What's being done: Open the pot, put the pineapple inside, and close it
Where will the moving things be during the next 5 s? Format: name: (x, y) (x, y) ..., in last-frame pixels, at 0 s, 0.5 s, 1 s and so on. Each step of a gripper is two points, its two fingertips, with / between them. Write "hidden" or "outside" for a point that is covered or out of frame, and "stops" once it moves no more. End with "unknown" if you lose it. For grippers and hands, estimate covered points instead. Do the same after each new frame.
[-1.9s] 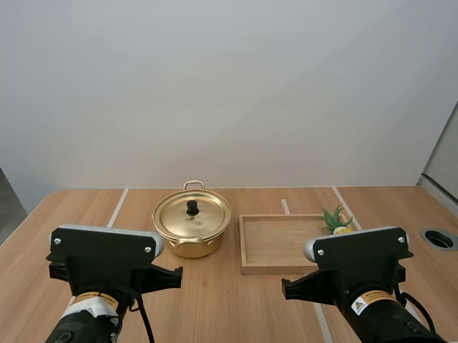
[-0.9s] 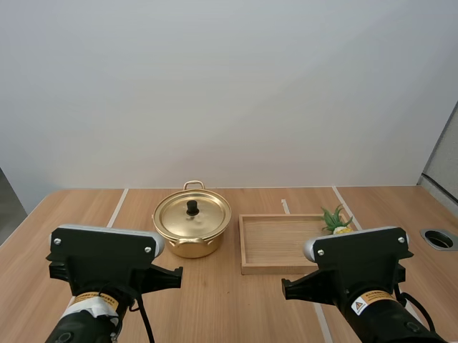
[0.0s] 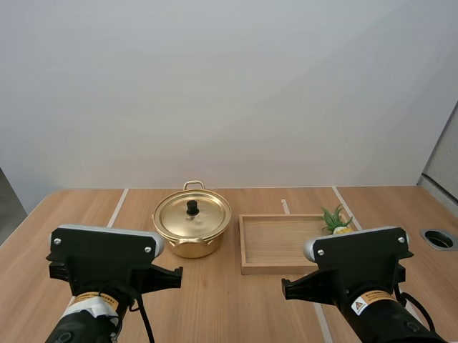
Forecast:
left gripper: (125, 239)/(132, 239) (125, 239)/(132, 239) (125, 239)/(132, 239) (123, 232)/(130, 232) (115, 196)/(123, 196) (93, 139)/(103, 139) (65, 95)/(75, 95) (72, 63)/(82, 64) (111, 48)/(119, 50) (149, 94)/(156, 96) (163, 121)/(170, 123)
right gripper: (327, 249)/(334, 248) (327, 249)/(334, 248) (327, 249)/(334, 248) (328, 243)/(335, 242) (332, 215)/(339, 215) (351, 157)/(359, 157) (373, 124)/(382, 123) (373, 83)/(383, 82) (366, 81)/(374, 80) (360, 111)/(368, 110) (359, 120)/(367, 119)

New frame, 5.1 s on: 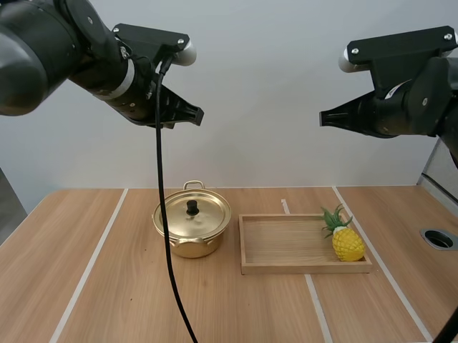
left gripper: (165, 125)/(172, 126) (142, 120)/(183, 131) (151, 136)/(190, 147) (159, 152)/(198, 162) (170, 184)/(205, 192) (173, 198)/(205, 206) (173, 194)/(205, 202) (174, 197)/(205, 205) (176, 200)/(205, 208) (179, 203)/(203, 210) (185, 206)/(198, 210)
right gripper: (359, 121)/(366, 120) (359, 123)/(366, 122) (359, 131)/(367, 131) (360, 139)/(368, 139) (360, 142)/(368, 142) (360, 143)/(368, 143) stops

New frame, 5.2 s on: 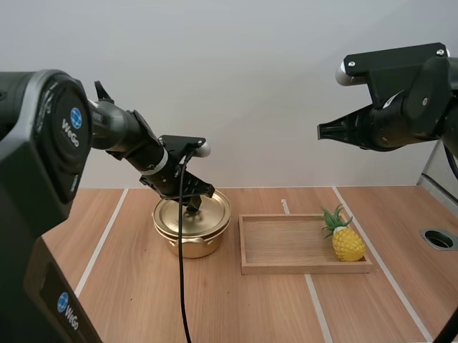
gold pot lid: (192, 212) (176, 107) (148, 27) (132, 2) stops
left gripper: (187, 207)/(196, 210) (170, 105)/(181, 108) (141, 23)/(153, 26) (124, 2)/(137, 2) stops
right gripper: (359, 146)/(367, 146) (359, 148)/(367, 148) (357, 142)/(365, 142) (358, 140)/(366, 140) (351, 149)/(369, 148) (341, 160)/(371, 158) (331, 171)/(374, 167) (330, 196)/(370, 191) (330, 217)/(368, 211) (332, 232)/(367, 225) (333, 246)/(367, 240)

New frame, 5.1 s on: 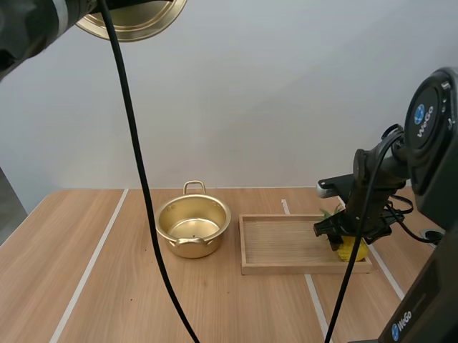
toy pineapple: (347, 237) (347, 236) (347, 235) (342, 212) (333, 170) (321, 135) (294, 134) (247, 148) (208, 174) (194, 192) (196, 202)
right gripper: (333, 249)/(367, 243) (332, 247)/(366, 241) (332, 244)/(364, 239) (327, 223)/(358, 219) (318, 185)/(350, 181) (307, 154)/(339, 151) (282, 153)/(314, 149) (240, 167)/(266, 157) (205, 191)/(226, 175) (191, 209)/(212, 193) (193, 218)/(212, 202)

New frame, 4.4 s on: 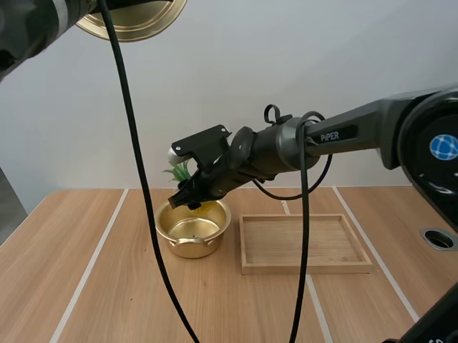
toy pineapple: (194, 190) (196, 200) (197, 210) (199, 219) (199, 220) (198, 220) (198, 222) stops
right gripper: (190, 207)/(212, 191) (192, 217)/(212, 200) (194, 226)/(212, 209) (196, 235)/(212, 217) (196, 236)/(212, 218) (195, 236)/(214, 217) (188, 221)/(210, 201) (180, 201)/(206, 182) (228, 176)/(259, 163) (276, 151)/(312, 145) (314, 131)/(354, 130)

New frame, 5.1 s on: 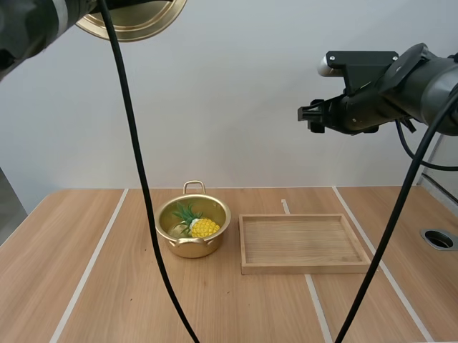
gold pot lid: (129, 0) (129, 0) (168, 49) (188, 116) (190, 149) (189, 184) (189, 203) (189, 210) (191, 212) stops
left gripper: (121, 0)/(134, 0) (121, 0)/(134, 0) (160, 45)/(174, 48) (182, 114)/(193, 116) (185, 145)/(195, 148) (184, 181)/(194, 184) (184, 200)/(194, 203) (184, 206)/(194, 210) (186, 208)/(196, 212) (187, 208)/(197, 212) (182, 208)/(200, 213)

